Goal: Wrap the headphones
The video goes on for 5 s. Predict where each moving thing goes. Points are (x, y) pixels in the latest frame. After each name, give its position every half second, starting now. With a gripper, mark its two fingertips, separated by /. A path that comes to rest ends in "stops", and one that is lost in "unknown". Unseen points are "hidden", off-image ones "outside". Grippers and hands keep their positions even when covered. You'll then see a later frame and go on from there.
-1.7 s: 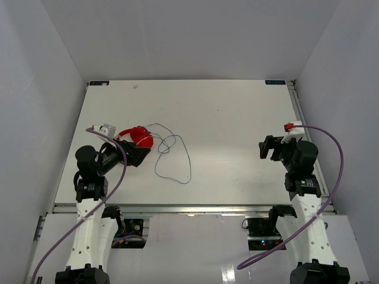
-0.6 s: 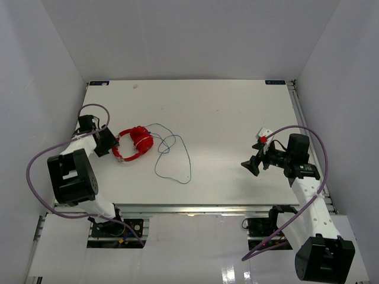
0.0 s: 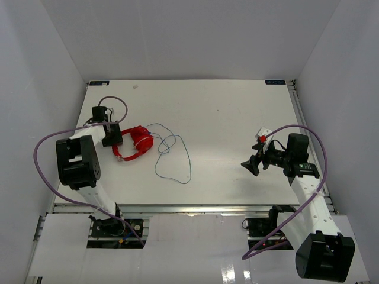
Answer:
red headphones: (136, 142) (136, 142) (137, 141) (141, 140) (160, 129) (173, 116) (180, 105) (184, 94) (177, 76) (169, 85) (177, 106)
blue headphone cable: (170, 150) (170, 150) (170, 150) (171, 150) (170, 151) (171, 151) (175, 146) (178, 139) (179, 133) (178, 134) (180, 138)
robot's left gripper: (114, 145)/(122, 143) (113, 145)/(119, 144) (114, 145)/(117, 145) (119, 146)/(120, 146) (135, 124)/(136, 123) (145, 111)/(147, 111) (152, 103)/(153, 103) (157, 88)/(158, 88) (155, 73)/(155, 73) (139, 74)/(140, 74) (145, 97)/(146, 97)
robot's right gripper: (241, 163)/(251, 147) (241, 163)/(251, 148) (241, 163)/(251, 147) (241, 163)/(251, 147) (223, 157)/(226, 136) (200, 140)/(202, 122) (184, 126)/(186, 111) (175, 135)/(176, 130) (171, 141)/(171, 141) (194, 135)/(194, 135) (216, 139)/(216, 139)

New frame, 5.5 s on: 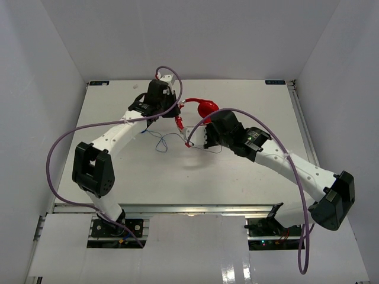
red headphones: (200, 117) (199, 141) (204, 149) (208, 154) (211, 152) (212, 142) (214, 130) (218, 112) (221, 98) (207, 79) (192, 59)
blue headphone cable: (182, 140) (189, 142) (193, 144) (195, 143) (197, 141) (199, 138) (200, 134) (200, 128) (198, 122) (192, 113) (186, 105)
robot's left gripper: (177, 111)/(179, 111) (182, 131)/(183, 131) (187, 134)/(188, 134) (195, 135)/(196, 136) (198, 134)/(198, 135) (200, 121)/(200, 121) (200, 109)/(201, 110) (200, 95)/(201, 96) (199, 84)/(200, 84) (176, 70)/(178, 70) (158, 56)/(159, 55)
robot's right gripper: (211, 129)/(211, 129) (221, 116)/(221, 116) (211, 123)/(211, 123) (213, 117)/(214, 117) (223, 120)/(223, 120) (226, 122)/(226, 122) (222, 125)/(222, 125) (213, 129)/(213, 129) (196, 131)/(197, 127) (195, 149)/(196, 143) (192, 152)/(192, 151)

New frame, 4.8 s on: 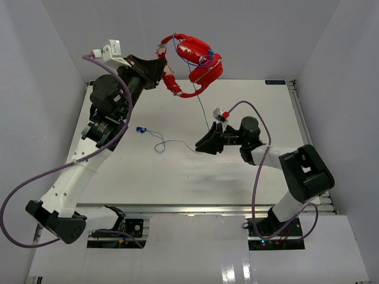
red headphones: (193, 64) (184, 67) (183, 105) (192, 141) (197, 145) (206, 120) (209, 98) (205, 77) (188, 68) (186, 105) (196, 131)
blue headphone cable: (187, 106) (180, 107) (179, 123) (190, 140) (196, 142) (195, 129) (195, 113) (193, 95) (185, 86) (190, 115) (200, 133)
robot's left gripper: (163, 59)/(164, 59) (147, 55)/(148, 55) (155, 108)/(156, 108) (174, 129)/(175, 130) (179, 119)/(180, 120) (188, 95)/(189, 96) (188, 75)/(189, 76) (177, 59)/(178, 59) (149, 56)/(151, 56) (162, 106)/(164, 106) (179, 119)/(180, 119)
robot's right gripper: (195, 149)/(195, 145) (187, 155)/(187, 155) (202, 111)/(202, 111) (210, 110)/(210, 110) (202, 136)/(202, 135) (190, 146)/(190, 145) (185, 143)/(185, 142) (180, 140)/(180, 140) (184, 142)/(184, 142) (210, 117)/(210, 117) (217, 111)/(217, 111)

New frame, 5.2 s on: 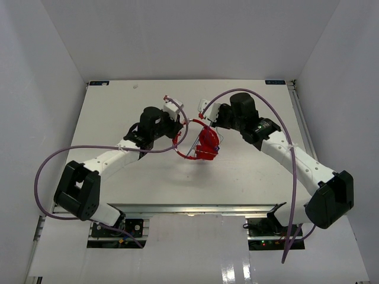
red headphones: (200, 141) (199, 141) (202, 142) (207, 134) (208, 114) (204, 97) (196, 92) (192, 105) (194, 139) (197, 154) (197, 164)
blue headphone cable: (204, 140) (206, 141) (209, 141) (210, 133) (211, 116) (205, 100) (197, 97) (193, 110) (196, 142) (196, 157) (197, 166)
robot's left gripper: (181, 124)/(182, 125) (182, 121)/(183, 121) (186, 123)/(186, 124) (189, 109)/(190, 110) (186, 94)/(187, 94) (174, 85)/(175, 85) (157, 84)/(158, 83) (164, 100)/(166, 100) (172, 129)/(173, 129) (179, 142)/(180, 143) (181, 147)/(181, 148)
robot's right gripper: (215, 113)/(215, 113) (217, 120)/(217, 120) (208, 127)/(208, 126) (200, 139)/(200, 133) (198, 141)/(198, 137) (198, 143)/(198, 140) (195, 144)/(195, 144) (191, 141)/(191, 141) (200, 142)/(200, 142) (204, 139)/(204, 139) (206, 147)/(204, 138)

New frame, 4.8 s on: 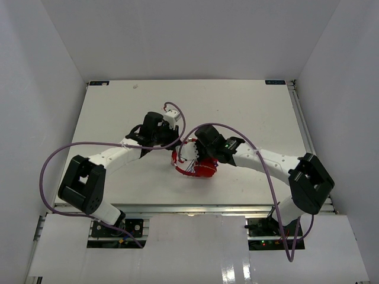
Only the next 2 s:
red headphones: (198, 160) (197, 168) (197, 169) (187, 151) (182, 140)
blue headphone cable: (197, 164) (197, 169) (198, 168) (187, 149) (181, 138)
robot's left gripper: (181, 144)/(182, 144) (181, 150)/(182, 150) (182, 152)/(183, 153) (162, 134)/(163, 134) (154, 128)/(168, 127)
robot's right gripper: (205, 144)/(205, 142) (209, 147)/(206, 134) (217, 145)/(214, 130) (224, 144)/(229, 127) (231, 150)/(242, 136)

